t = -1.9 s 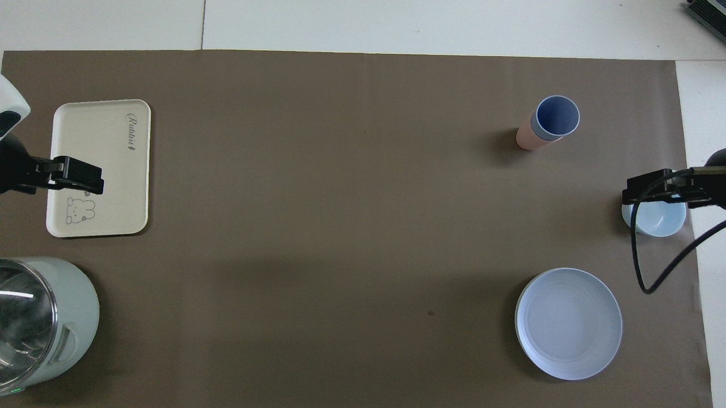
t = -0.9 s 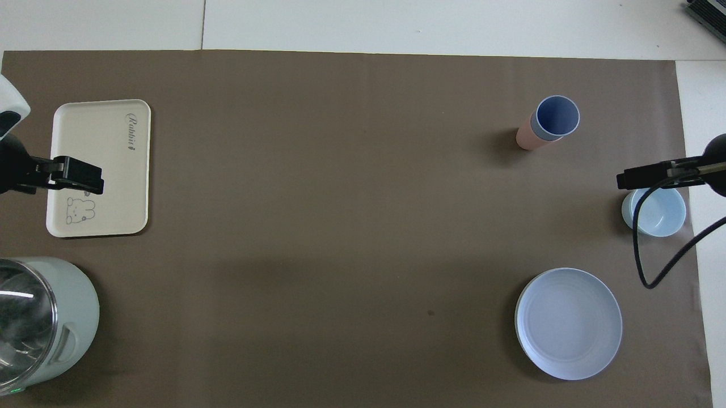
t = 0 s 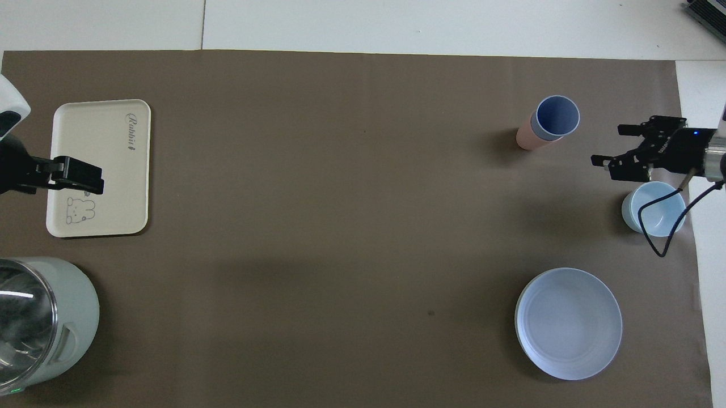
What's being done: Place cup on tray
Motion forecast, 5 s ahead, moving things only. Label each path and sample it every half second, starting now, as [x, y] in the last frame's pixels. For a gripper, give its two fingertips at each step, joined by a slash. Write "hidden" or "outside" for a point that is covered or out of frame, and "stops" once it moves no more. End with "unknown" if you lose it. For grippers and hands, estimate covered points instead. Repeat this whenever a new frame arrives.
blue ribbed cup: [549, 121] [549, 121] [549, 121] [549, 121] [548, 120] [549, 119] [548, 120] [547, 117] [544, 105] [539, 98] [506, 115]
pink cup: [541, 128] [541, 128] [541, 128] [541, 128] [540, 127] [540, 126] [540, 127] [539, 125] [538, 114] [537, 107] [510, 123]
robot's left gripper: [97, 186]/[33, 187] [97, 186]/[33, 187] [97, 186]/[33, 187] [97, 186]/[33, 187] [97, 186]/[33, 187] [97, 186]/[33, 187] [103, 188]/[40, 188] [104, 190]/[41, 189] [133, 170]/[76, 176] [247, 119]/[205, 146] [415, 116]/[377, 144]
robot's right gripper: [620, 130]/[595, 159] [587, 127]/[566, 154] [574, 122]/[552, 148] [566, 117]/[544, 144] [558, 114]/[535, 140] [556, 113]/[533, 139] [549, 112]/[526, 139] [548, 109]/[528, 133] [545, 96]/[522, 120] [552, 88]/[528, 121] [515, 110]/[491, 147]

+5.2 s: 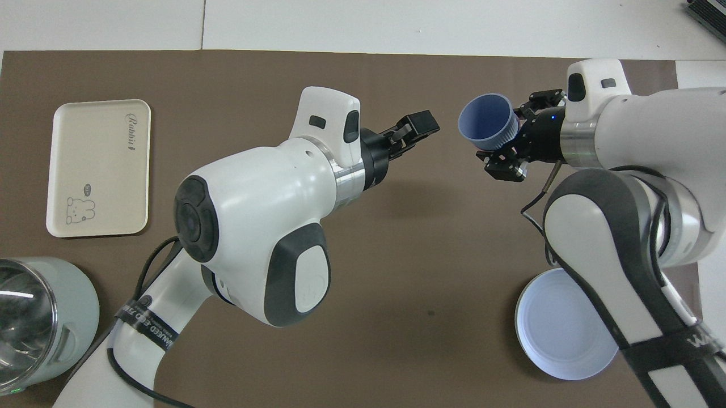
blue ribbed cup: [492, 124] [474, 134] [471, 138] [471, 135] [473, 129] [395, 82] [223, 59] [102, 111] [92, 129] [90, 143] [89, 142]
pink cup: [498, 131] [482, 141] [480, 145] [481, 145] [483, 143] [481, 147] [491, 142] [520, 113] [534, 112] [548, 113] [546, 121]
robot's left gripper: [438, 123]/[403, 147] [454, 129]/[427, 147] [459, 141]/[439, 154] [454, 145]/[450, 148] [446, 133]/[443, 136] [366, 86]/[362, 89] [194, 58]/[190, 60] [72, 108]/[69, 109] [54, 145]/[50, 146] [66, 143]/[60, 144] [71, 123]/[34, 132]
robot's right gripper: [500, 119]/[476, 156] [490, 125]/[468, 164] [485, 128]/[465, 168] [489, 126]/[468, 166] [491, 125]/[470, 165] [488, 128]/[468, 168] [496, 125]/[474, 165] [530, 99]/[502, 131] [568, 91]/[542, 116] [559, 96]/[535, 119] [552, 108]/[530, 131]

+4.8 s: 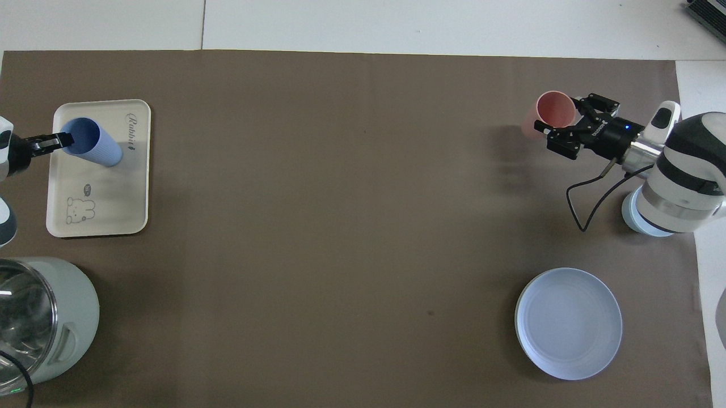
pink cup: [549, 114] [542, 129] stops
robot's left gripper: [66, 132]/[42, 137] [66, 119]/[25, 127] [103, 167]/[47, 164] [95, 166]/[33, 162] [74, 169]/[10, 168] [66, 172]/[3, 172] [63, 174]/outside [66, 175]/[4, 176] [69, 178]/[7, 179] [67, 165]/[4, 166] [58, 156]/outside
robot's right gripper: [557, 102]/[534, 125] [550, 115]/[528, 138] [561, 111]/[535, 138] [582, 98]/[554, 128] [605, 106]/[573, 140] [602, 130]/[562, 155] [616, 157]/[565, 173] [690, 173]/[627, 181] [683, 199]/[622, 198] stops

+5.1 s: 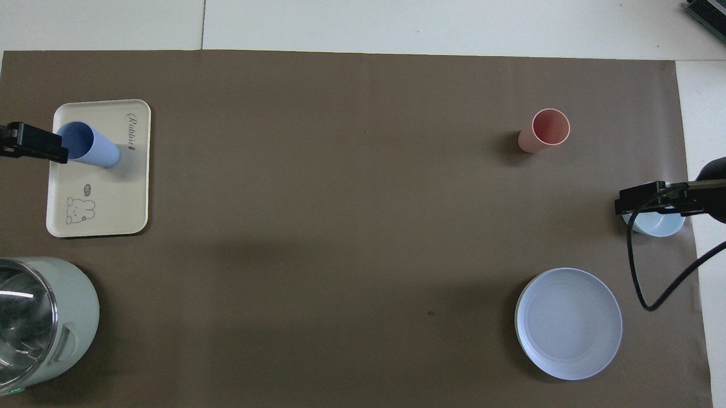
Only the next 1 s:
robot's right gripper: [679, 200]/[619, 198] [686, 199]/[626, 196] [700, 197]/[638, 193]

